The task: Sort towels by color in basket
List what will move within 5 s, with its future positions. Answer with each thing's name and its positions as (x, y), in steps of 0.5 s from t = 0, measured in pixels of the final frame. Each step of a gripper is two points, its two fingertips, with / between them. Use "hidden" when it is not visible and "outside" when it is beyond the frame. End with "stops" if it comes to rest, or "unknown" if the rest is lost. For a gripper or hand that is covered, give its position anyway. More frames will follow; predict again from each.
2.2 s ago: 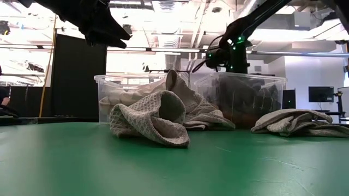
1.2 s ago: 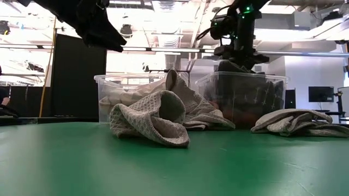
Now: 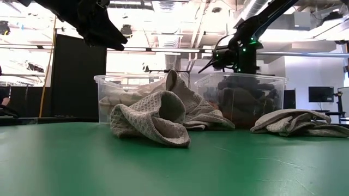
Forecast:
dark gray towel: (240, 97) (232, 93) (232, 84) (233, 88) stops
robot's left gripper: (128, 45)/(130, 40) (128, 46)/(130, 40) (127, 46)/(130, 41) (127, 47)/(129, 41) (127, 47)/(129, 42) (127, 47)/(129, 42) (127, 47)/(129, 42) (126, 48)/(128, 42) (134, 39)/(136, 32) (136, 42)/(140, 36) (139, 40)/(141, 32)
robot's right gripper: (248, 121)/(250, 121) (236, 93)/(238, 94) (231, 70)/(233, 71) (236, 80)/(239, 80) (235, 101)/(245, 102) (234, 67)/(244, 71) (230, 39)/(238, 45) (235, 43)/(242, 48) (223, 41)/(230, 48) (220, 25)/(226, 35) (220, 24)/(225, 34)

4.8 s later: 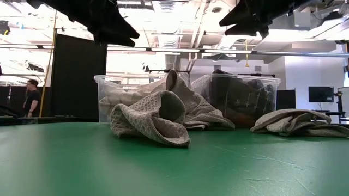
beige waffle towel: (149, 119) (149, 119) (149, 119) (156, 121) (180, 116) (187, 97) (169, 92) (150, 87) (139, 86) (140, 92) (141, 90)
beige waffle towel: (191, 106) (191, 106) (191, 106) (191, 106) (191, 104) (191, 96) (191, 102) (191, 108) (191, 111) stops
robot's left gripper: (138, 42)/(141, 35) (139, 42)/(136, 30) (163, 67)/(158, 67) (160, 108)/(152, 113) (173, 106)/(172, 107) (174, 43)/(174, 43) (151, 21)/(152, 21) (132, 70)/(132, 70) (147, 85)/(151, 86) (146, 98)/(153, 97) (157, 73)/(164, 71)
robot's right gripper: (220, 24)/(225, 34) (221, 27)/(226, 36) (222, 27)/(228, 35) (227, 21)/(231, 30) (227, 22)/(232, 32) (230, 22)/(234, 32) (228, 17)/(232, 27) (228, 18)/(232, 28) (229, 17)/(233, 27) stops

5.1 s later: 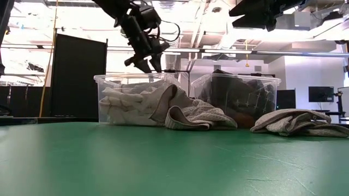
beige waffle towel: (141, 90) (141, 92) (141, 90) (141, 90) (138, 90) (133, 89) (130, 89) stops
clear bin of light towels: (136, 100) (136, 100) (136, 100) (136, 100) (134, 99) (130, 99) stops
robot's left gripper: (156, 74)/(163, 72) (146, 95)/(154, 93) (149, 84)/(156, 82) (163, 88)/(171, 85) (149, 101)/(156, 101) (143, 98)/(149, 96) (134, 73)/(139, 72) (125, 91)/(131, 92) (125, 107)/(132, 106) (138, 77)/(144, 74) (166, 55)/(169, 54)
robot's right gripper: (229, 15)/(233, 25) (228, 10)/(231, 22) (229, 9)/(231, 21) (228, 8)/(231, 20) (232, 8)/(233, 21) (233, 4)/(234, 18) (233, 5)/(233, 19) (232, 6)/(233, 19) (231, 5)/(232, 19) (232, 7)/(233, 21) (230, 12)/(232, 24)

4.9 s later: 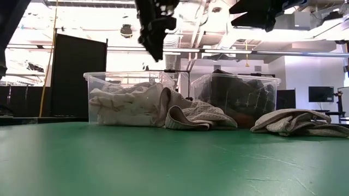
beige waffle towel: (192, 113) (192, 113) (192, 113) (192, 113) (193, 114) (193, 114) (200, 95) (186, 72) (160, 40) (147, 35) (133, 33)
robot's left gripper: (158, 59)/(162, 57) (180, 51)/(182, 49) (185, 80)/(185, 82) (185, 97)/(186, 103) (179, 111)/(177, 118) (177, 111)/(177, 111) (199, 54)/(199, 54) (179, 9)/(179, 9) outside outside outside
robot's right gripper: (230, 12)/(232, 24) (243, 7)/(243, 20) (249, 13)/(251, 25) (249, 12)/(250, 24) (248, 12)/(250, 24) (248, 11)/(249, 23) (247, 14)/(248, 26) (255, 2)/(255, 16) stops

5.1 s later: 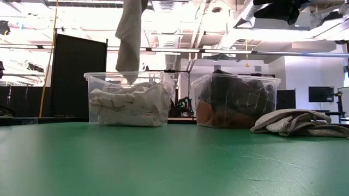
beige waffle towel: (130, 33) (135, 47) (139, 62) (140, 76) (138, 90) (139, 88) (139, 86) (138, 85) (138, 89) (137, 88) (135, 85)
robot's left gripper: outside (154, 1)/(154, 1) (150, 20)/(150, 20) (138, 70)/(138, 70) (136, 103)/(136, 103) (135, 113)/(138, 114) (137, 76)/(143, 73) (151, 70)/(158, 67) (148, 106)/(155, 105) (147, 94)/(154, 94) (141, 63)/(147, 61)
robot's right gripper: (254, 3)/(254, 17) (253, 4)/(253, 17) (252, 6)/(253, 19) (249, 3)/(250, 16) (247, 7)/(249, 19) (250, 4)/(250, 17) stops

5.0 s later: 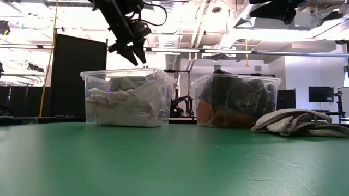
beige waffle towel: (299, 124) (299, 124) (299, 124) (299, 124) (299, 124) (300, 125) (291, 120) (252, 91) (193, 35) (179, 33) (165, 30)
robot's left gripper: (141, 63)/(147, 61) (136, 90)/(143, 90) (134, 107)/(141, 108) (137, 69)/(143, 68) (138, 82)/(143, 82) (133, 48)/(137, 48) (124, 30)/(128, 27) (130, 22)/(133, 19) (154, 18)/(156, 12) (160, 7)/outside (164, 23)/(169, 19)
robot's right gripper: (250, 2)/(250, 16) (250, 2)/(250, 16) (251, 4)/(251, 17) (258, 13)/(256, 27) (265, 69)/(263, 71) (298, 118)/(291, 113) (291, 132)/(289, 129) (252, 71)/(252, 71) (204, 11)/(204, 12) (184, 19)/(185, 19) (173, 1)/(173, 1)

